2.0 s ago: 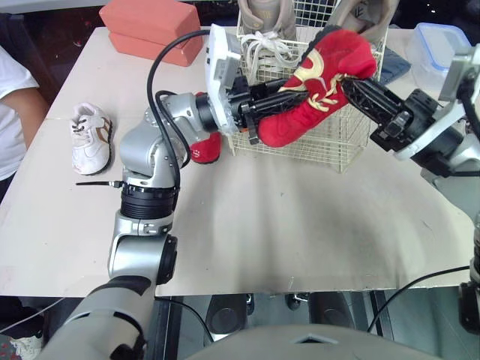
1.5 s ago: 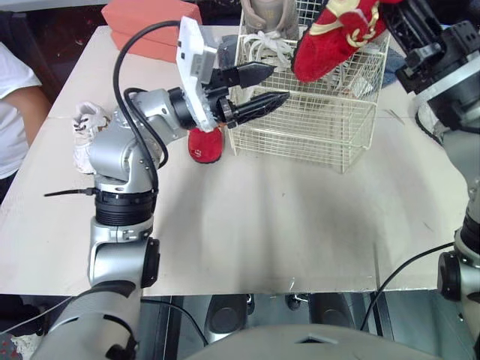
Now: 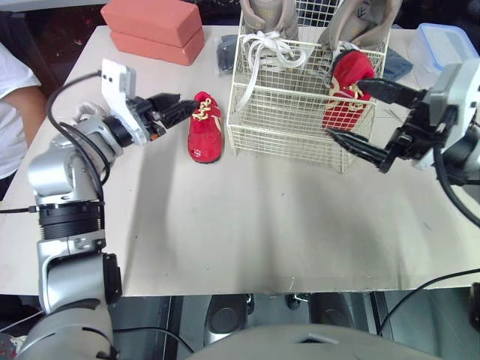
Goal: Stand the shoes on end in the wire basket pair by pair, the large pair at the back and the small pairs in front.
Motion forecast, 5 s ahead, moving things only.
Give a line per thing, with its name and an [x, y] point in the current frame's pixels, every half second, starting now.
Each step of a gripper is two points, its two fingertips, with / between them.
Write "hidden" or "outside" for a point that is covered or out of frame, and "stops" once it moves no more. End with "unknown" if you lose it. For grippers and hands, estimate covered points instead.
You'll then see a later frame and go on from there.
red shoe with yellow laces: [205, 129] [205, 129] [205, 129] [206, 130] [206, 130] [171, 68] [180, 5] [262, 23] [276, 39] [277, 55] [278, 64]
left gripper: [199, 103]/[181, 96] [196, 105]/[187, 105] [195, 115]/[191, 118] [197, 133]/[193, 135] [193, 137]/[191, 137] [157, 85]/[155, 87] [152, 3]/[148, 2] [239, 17]/[233, 14] [256, 43]/[251, 40] [256, 69]/[252, 66] [257, 90]/[252, 80]
right gripper: [325, 130]/[357, 84] [310, 150]/[336, 104] [300, 162]/[323, 116] [299, 160]/[323, 115] [299, 158]/[323, 112] [299, 154]/[325, 109] [318, 117]/[353, 75] [337, 106]/[379, 68] [342, 107]/[385, 72] [345, 107]/[387, 73] [372, 113]/[407, 88]

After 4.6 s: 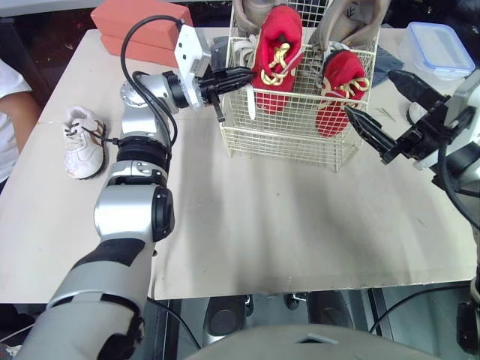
red shoe with yellow laces: [277, 58] [278, 65] [279, 71] [280, 77] stops
white shoe with brown laces: [443, 128] [443, 128] [443, 128] [443, 128] [444, 128] [438, 130] [434, 131] [437, 124] [454, 83] [471, 42] [319, 97]
left gripper: [257, 74]/[252, 71] [257, 94]/[252, 83] [257, 114]/[252, 94] [257, 134]/[252, 105] [259, 150]/[253, 121] [261, 154]/[258, 123] [263, 156]/[259, 125] [262, 157]/[259, 125] [260, 152]/[258, 121] [259, 147]/[257, 117] [256, 125]/[258, 94]
right gripper: [345, 106]/[388, 73] [379, 115]/[412, 92] [414, 124]/[437, 112] [448, 133]/[461, 131] [457, 140]/[467, 139] [459, 137]/[465, 133] [463, 136]/[468, 133] [467, 138]/[471, 134] outside outside [377, 49]/[373, 30]

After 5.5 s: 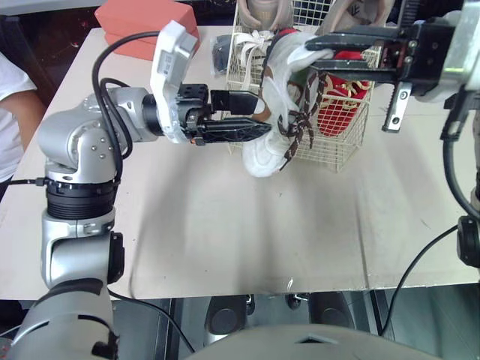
white shoe with brown laces: [287, 101] [282, 83] [278, 65] [281, 63] [283, 66] [303, 80] [327, 98] [343, 109] stops
left gripper: [272, 127]/[270, 102] [271, 102]/[266, 86] [269, 78]/[262, 70] [272, 78]/[264, 72] [274, 79]/[267, 73] [272, 98]/[264, 84] [269, 123]/[261, 98] [266, 137]/[255, 106] [262, 135]/[247, 106] [202, 99]/[180, 79] [105, 98]/[75, 99]
right gripper: [311, 65]/[305, 44] [310, 71]/[317, 46] [309, 76]/[330, 48] [311, 62]/[326, 49] [314, 58]/[324, 51] [329, 82]/[338, 73] [347, 110]/[354, 101] [354, 133]/[368, 119] [348, 146]/[376, 121] [336, 140]/[367, 92] [273, 153]/[292, 100]

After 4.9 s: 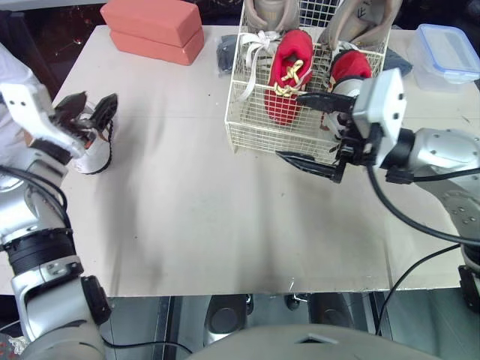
white shoe with brown stripes: [92, 139] [92, 139] [82, 135] [87, 101] [152, 43] [218, 53] [258, 78] [269, 107] [263, 125] [252, 137] [245, 102]
left gripper: [115, 94]/[85, 92] [61, 116]/[31, 124] [85, 132]/[76, 138] [87, 102]/[81, 108] [148, 39]/[142, 45] [211, 60]/[200, 60] [219, 80]/[215, 63] [210, 105]/[217, 73] [226, 132]/[236, 97] [235, 148]/[240, 107] [233, 103]/[230, 76]
right gripper: [275, 152]/[295, 99] [262, 156]/[281, 103] [259, 154]/[277, 99] [256, 138]/[278, 87] [246, 88]/[273, 56] [246, 72]/[263, 59] [261, 89]/[273, 79] [275, 122]/[287, 106] [270, 140]/[282, 122] [261, 152]/[273, 131] [281, 150]/[298, 115]

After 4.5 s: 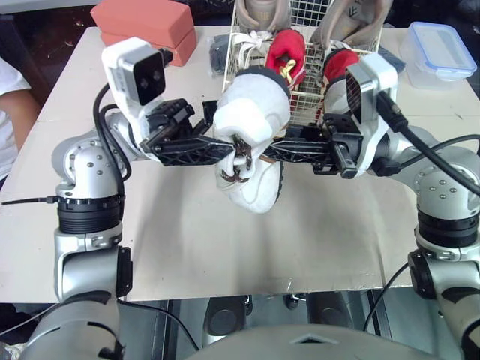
white shoe with brown stripes: [252, 137] [245, 102] [238, 67] [245, 54] [252, 69] [261, 88] [261, 99] [264, 103] [264, 103] [260, 101] [257, 100]
left gripper: [235, 148]/[240, 107] [233, 103]/[230, 76] [231, 57]/[220, 45] [237, 48]/[225, 36] [242, 73]/[233, 55] [252, 94]/[245, 77] [254, 105]/[247, 89] [253, 112]/[246, 89] [254, 106]/[243, 74] [255, 79]/[238, 44] [257, 51]/[233, 14]
right gripper: [261, 152]/[273, 131] [281, 150]/[298, 115] [301, 148]/[323, 98] [319, 140]/[348, 89] [324, 139]/[353, 87] [324, 138]/[353, 86] [323, 137]/[353, 86] [326, 137]/[356, 87] [331, 136]/[362, 87] [340, 135]/[372, 86] [348, 133]/[381, 85]

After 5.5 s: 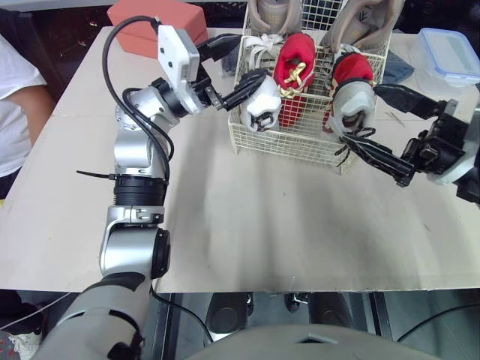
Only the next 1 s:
left gripper: [267, 73]/[242, 36] [217, 25]/[191, 0] [187, 178]/[167, 162]
right gripper: [341, 136]/[373, 88] [360, 138]/[391, 94] [382, 191]/[409, 166]

